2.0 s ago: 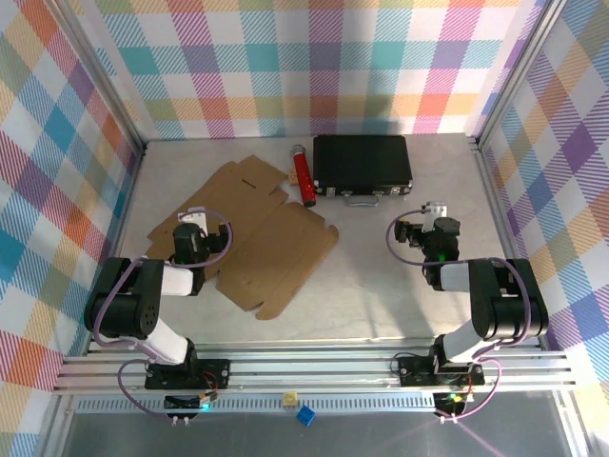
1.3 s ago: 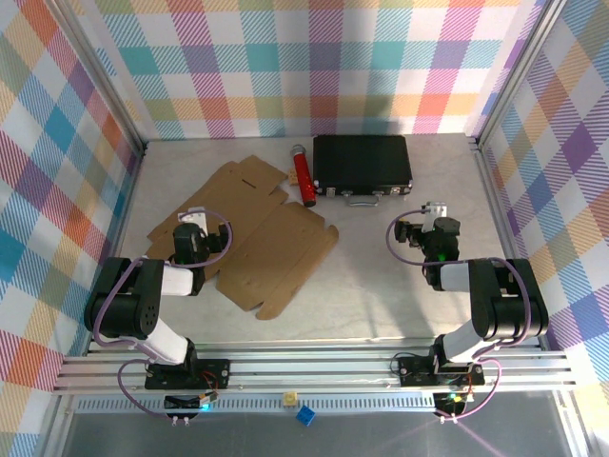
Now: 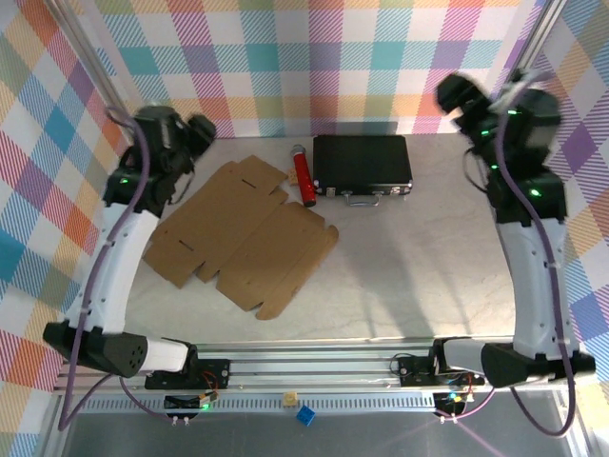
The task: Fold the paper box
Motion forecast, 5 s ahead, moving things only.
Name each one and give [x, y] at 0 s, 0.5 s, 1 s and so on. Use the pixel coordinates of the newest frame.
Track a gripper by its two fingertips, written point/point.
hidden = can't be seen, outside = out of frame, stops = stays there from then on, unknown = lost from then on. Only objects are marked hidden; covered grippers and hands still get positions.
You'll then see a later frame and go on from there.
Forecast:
brown cardboard box: [243, 236] [243, 236] [243, 236] [243, 236] [241, 237] [241, 237] [242, 236] [241, 228] [235, 200] [292, 161] [345, 129]
robot's left gripper: [192, 142]/[206, 126] [193, 265]/[209, 249] [194, 280]/[196, 257] [214, 243]/[219, 224] [222, 255]/[234, 242] [194, 233]/[207, 219] [197, 246]/[211, 235] [192, 241]/[209, 228] [166, 170]/[183, 148] [190, 188]/[210, 167] [205, 179]/[223, 158]
robot's right gripper: [444, 82]/[469, 105] [341, 226]/[357, 238] [311, 236]/[327, 247] [319, 245]/[335, 261] [317, 243]/[332, 258] [315, 237]/[329, 252] [310, 230]/[320, 243] [308, 228]/[308, 229] [287, 171]/[287, 171] [325, 122]/[326, 122] [359, 96]/[359, 96]

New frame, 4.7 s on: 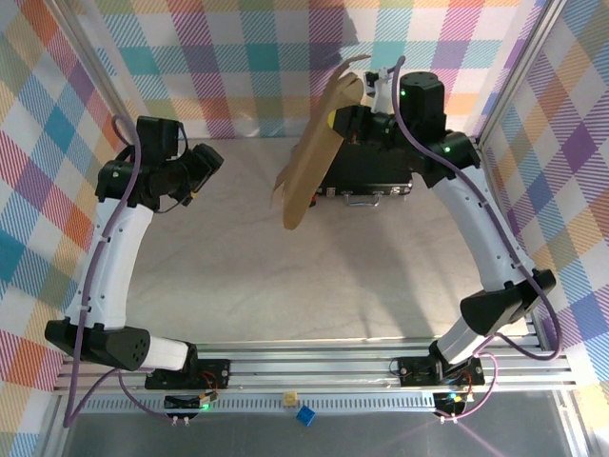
brown cardboard box: [315, 145] [364, 119] [384, 122] [358, 171] [343, 201] [344, 202] [345, 197] [342, 189] [325, 192] stops
robot's left gripper: [198, 186]/[216, 164] [208, 179]/[226, 158] [208, 181]/[227, 159] [217, 190]/[240, 168] [257, 148]/[277, 134] [289, 139]/[307, 131] [311, 147]/[318, 145] [299, 135]/[300, 135] [293, 136]/[293, 136] [288, 139]/[289, 140] [288, 144]/[289, 145]
robot's right gripper: [331, 119]/[331, 119] [379, 88]/[380, 88] [308, 178]/[309, 178] [291, 223]/[291, 223] [293, 229]/[293, 229] [295, 231]/[295, 230] [297, 231]/[297, 231] [314, 193]/[346, 181] [375, 121]/[388, 150] [380, 112]/[375, 143] [363, 121]/[359, 141]

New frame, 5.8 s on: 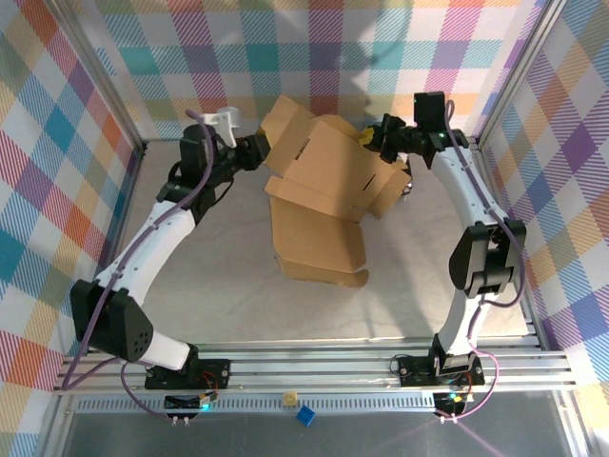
brown cardboard box: [328, 192] [328, 196] [327, 200] [327, 203] [328, 205] [329, 206] [327, 206] [327, 207] [335, 210] stops
robot's left gripper: [254, 139]/[265, 137] [243, 120]/[246, 110] [300, 118]/[305, 104] [291, 117]/[300, 105] [304, 136]/[316, 123] [310, 145]/[320, 133] [313, 143]/[319, 133] [305, 143]/[317, 124] [234, 198]/[239, 196] [261, 222]/[271, 221] [258, 215]/[274, 216]
robot's right gripper: [360, 139]/[360, 139] [357, 137]/[357, 137] [354, 142]/[354, 142] [356, 143]/[356, 143] [356, 146]/[356, 146] [356, 147]/[356, 147] [356, 149]/[356, 149] [356, 148]/[356, 148] [358, 145]/[358, 146] [352, 147]/[352, 147] [350, 149]/[350, 149]

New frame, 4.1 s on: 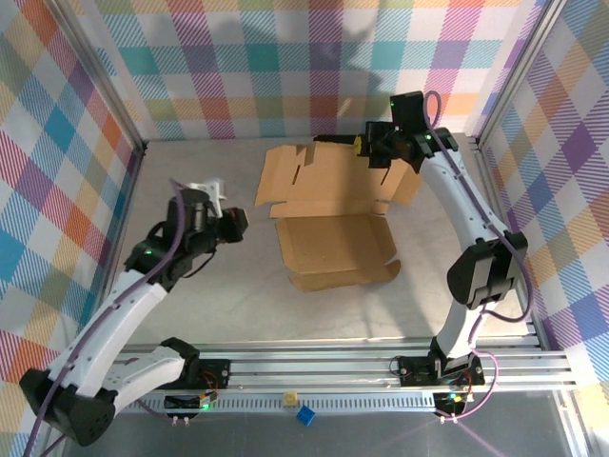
brown cardboard box: [337, 210] [336, 210] [335, 210] [337, 210] [339, 210] [338, 210] [336, 214] [335, 224] [333, 233] [345, 248] [343, 242]
robot's left gripper: [244, 215]/[244, 215] [264, 219]/[275, 219] [263, 215]/[276, 216] [277, 209]/[277, 209] [284, 216]/[284, 216] [297, 217]/[297, 217] [294, 201]/[312, 212] [275, 185]/[298, 189] [217, 185]/[231, 175] [231, 203]/[242, 189] [242, 215]/[252, 197]
robot's right gripper: [356, 147]/[356, 147] [352, 147]/[352, 147] [350, 149]/[350, 149] [353, 145]/[353, 145] [353, 143]/[353, 144] [354, 142]/[354, 142] [351, 153]/[351, 153] [351, 152]/[351, 153] [340, 169]/[340, 169] [332, 188]/[332, 189] [329, 183]/[329, 184]

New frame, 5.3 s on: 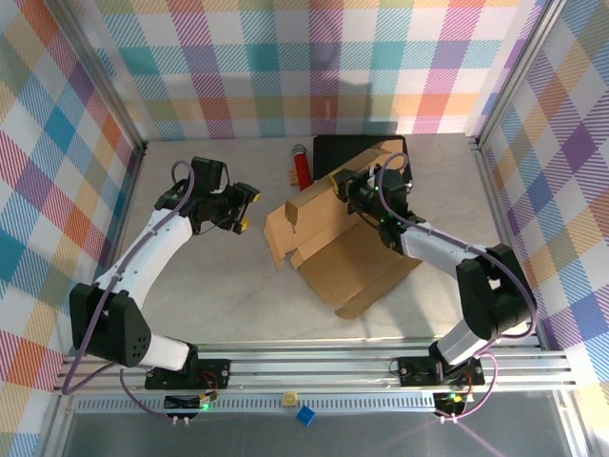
brown cardboard box: [341, 231] [350, 248] [356, 251] [358, 249] [359, 246] [358, 244] [350, 245] [340, 247] stops
robot's left gripper: [249, 219]/[258, 200] [254, 223]/[264, 204] [266, 218]/[278, 202] [267, 236]/[281, 226] [269, 247]/[288, 244] [274, 252]/[291, 253] [268, 235]/[268, 235] [257, 226]/[257, 226] [259, 224]/[260, 224] [262, 222]/[263, 222] [235, 214]/[260, 208]
robot's right gripper: [330, 175]/[330, 176] [328, 194]/[328, 194] [331, 200]/[331, 200] [335, 196]/[335, 196] [334, 193]/[334, 193] [334, 189]/[334, 189] [333, 183]/[332, 189] [343, 179]/[343, 205] [342, 187]/[342, 201] [344, 189]/[344, 189] [342, 188]/[342, 188]

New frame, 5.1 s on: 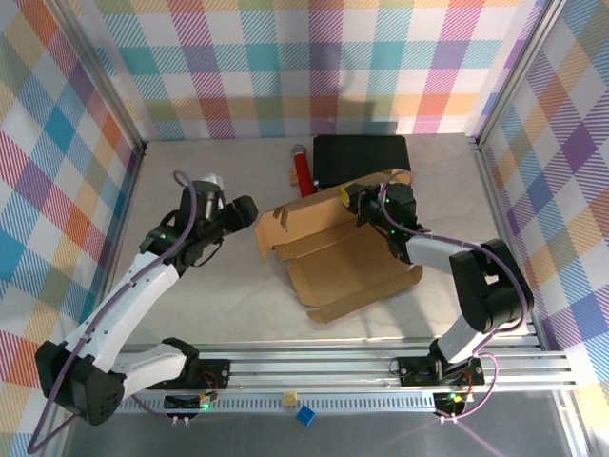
robot's left gripper: [228, 215]/[250, 206] [243, 240]/[250, 221] [264, 238]/[262, 215] [274, 239]/[271, 216] [281, 242]/[278, 219] [274, 237]/[272, 214] [245, 231]/[251, 229] [237, 242]/[247, 242] [263, 237]/[274, 240] [274, 237]/[288, 242] [275, 233]/[291, 238]
robot's right gripper: [341, 189]/[341, 189] [337, 192]/[337, 192] [336, 191]/[336, 191] [336, 190]/[336, 190] [335, 189]/[335, 189] [333, 186]/[333, 186] [330, 186]/[330, 186] [328, 183]/[328, 183] stops

